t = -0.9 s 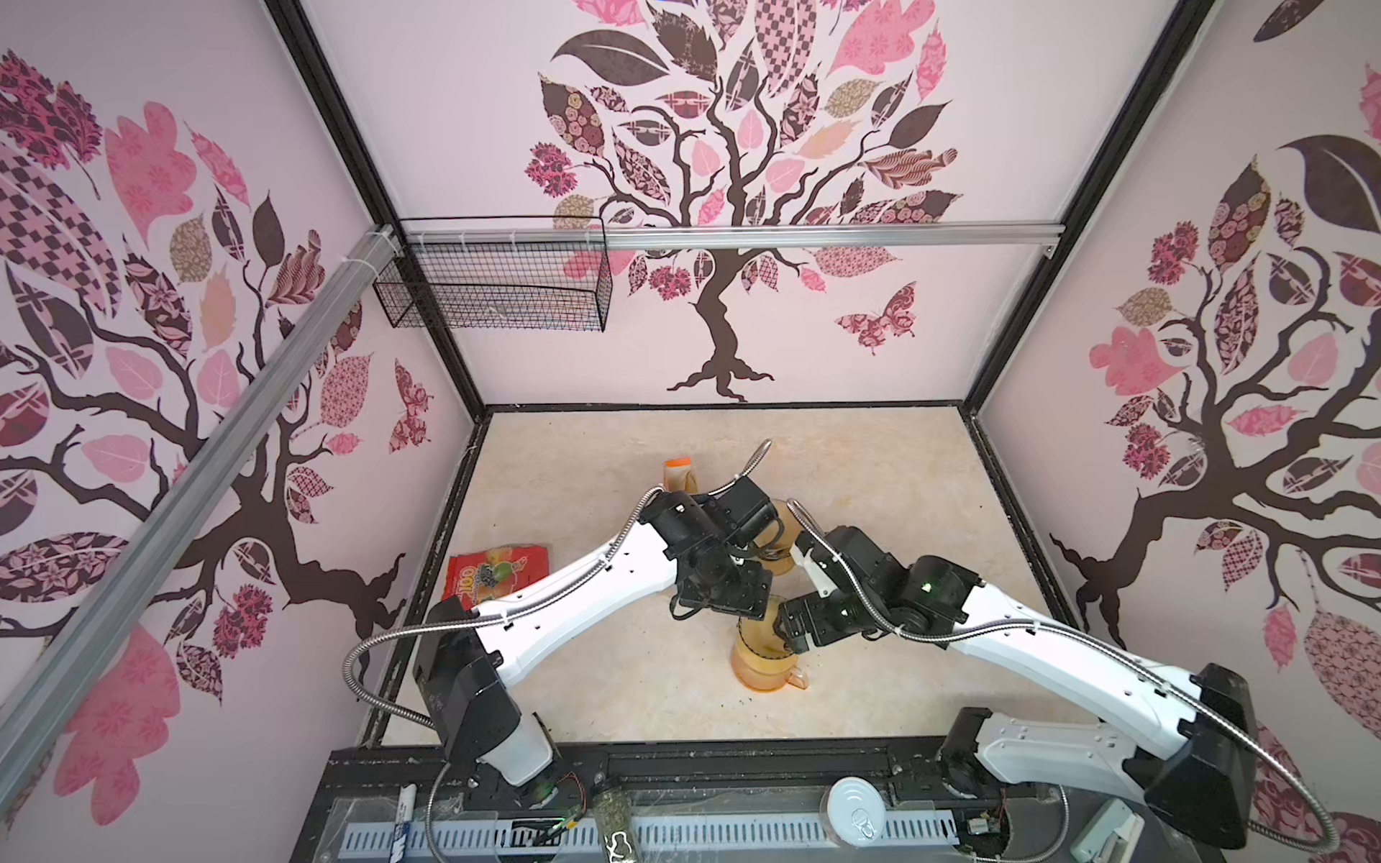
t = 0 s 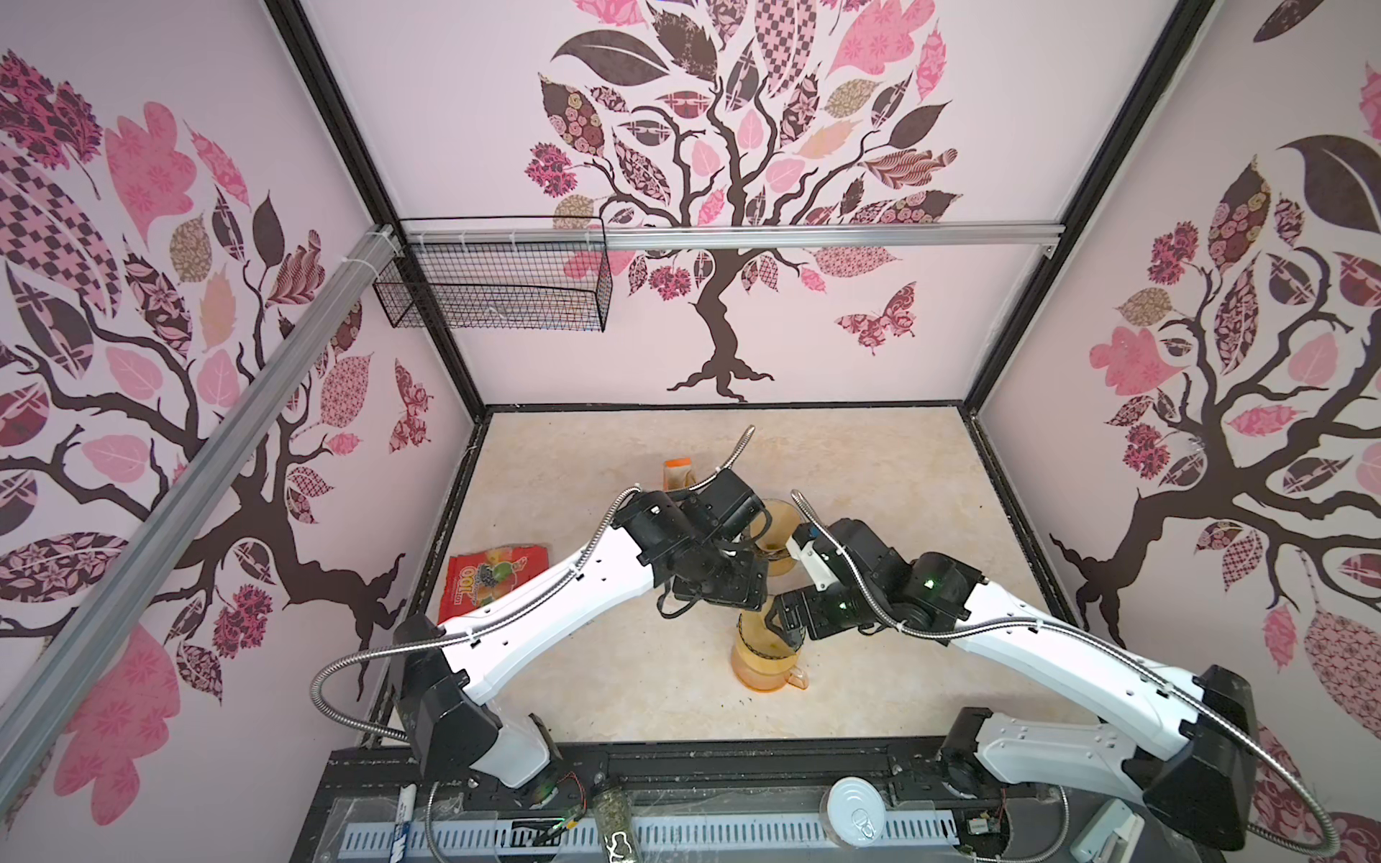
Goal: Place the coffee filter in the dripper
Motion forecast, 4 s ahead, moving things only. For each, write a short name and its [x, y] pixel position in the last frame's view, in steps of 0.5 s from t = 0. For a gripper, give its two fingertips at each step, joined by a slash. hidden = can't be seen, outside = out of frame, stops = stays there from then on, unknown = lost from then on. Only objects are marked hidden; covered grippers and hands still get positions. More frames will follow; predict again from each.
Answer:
left gripper: [757, 611]/[766, 589] [745, 596]/[752, 575] [661, 554]/[658, 524] [585, 551]/[573, 516] [573, 556]/[560, 524] [569, 520]/[529, 510] [569, 507]/[516, 507] stops
right gripper: [781, 641]/[766, 619] [779, 627]/[764, 607] [836, 535]/[829, 511] [878, 461]/[883, 434] [906, 467]/[921, 440] [918, 507]/[939, 481] [915, 554]/[933, 526] [885, 547]/[888, 513] [872, 554]/[875, 515]

